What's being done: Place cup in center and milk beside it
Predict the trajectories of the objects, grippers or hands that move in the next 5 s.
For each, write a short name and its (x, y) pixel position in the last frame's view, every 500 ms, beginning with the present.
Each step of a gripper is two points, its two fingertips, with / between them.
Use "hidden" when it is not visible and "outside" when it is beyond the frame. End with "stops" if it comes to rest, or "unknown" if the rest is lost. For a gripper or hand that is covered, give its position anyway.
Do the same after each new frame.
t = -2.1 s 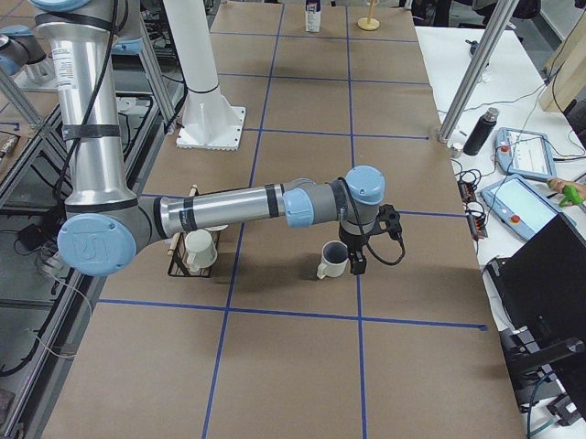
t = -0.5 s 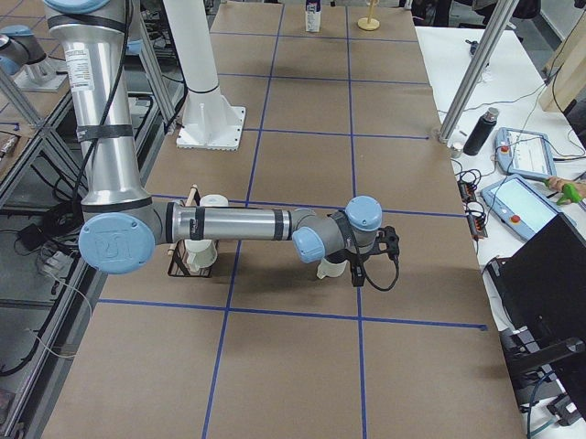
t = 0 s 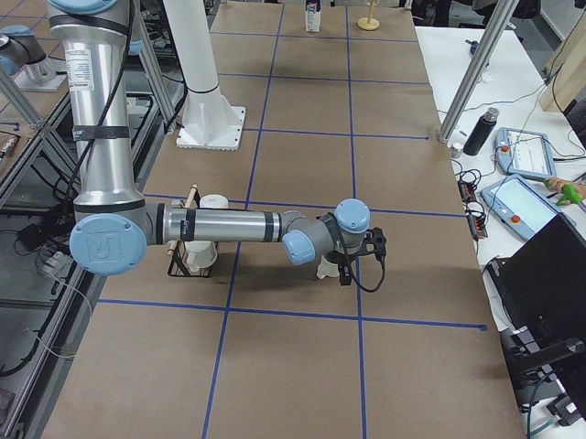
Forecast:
white mug: (333, 260) (333, 260) (334, 256) (345, 201) (354, 152) (358, 130) (360, 121) (359, 125) stops
left gripper: (345, 285)/(344, 278) (343, 280)/(342, 273) (341, 271)/(340, 264) (349, 211)/(348, 205) (356, 157)/(356, 152) (358, 135)/(358, 129) (361, 125)/(362, 119) (364, 128)/(365, 122) (365, 135)/(365, 128) (363, 141)/(364, 135) (361, 144)/(362, 138)

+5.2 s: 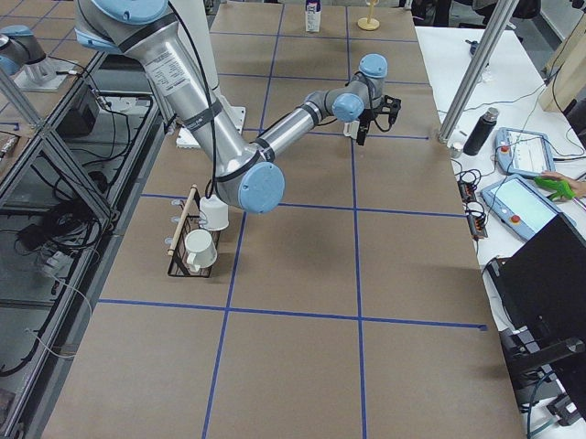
blue and white milk carton: (313, 16) (313, 16) (314, 15) (331, 13) (347, 11) (356, 48) (361, 82) (358, 92) (355, 102) stops
left gripper: (360, 145)/(361, 139) (358, 147)/(359, 140) (357, 149)/(358, 143) (353, 162)/(353, 156) (348, 175)/(349, 169) (346, 197)/(346, 190) (344, 215)/(344, 208) (345, 216)/(345, 209) (345, 217)/(345, 210) (346, 220)/(346, 212) (347, 224)/(347, 217)
right gripper: outside outside outside outside outside outside (365, 64)/(365, 60) (362, 76)/(362, 72) (359, 87)/(359, 82) (354, 65)/(354, 60) (350, 45)/(350, 40)

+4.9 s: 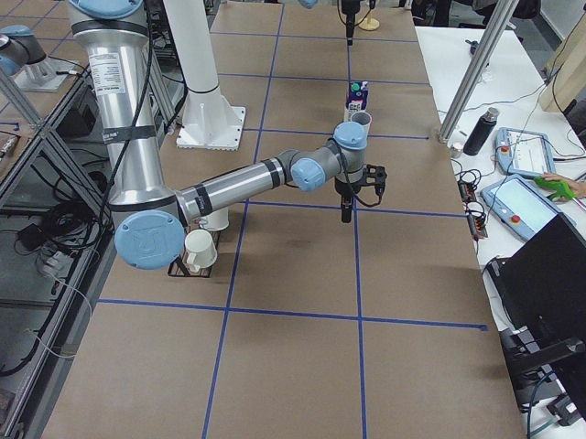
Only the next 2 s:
left gripper: (346, 222)/(346, 215) (356, 239)/(355, 231) (365, 255)/(364, 247) (371, 261)/(369, 253) (372, 260)/(370, 252)

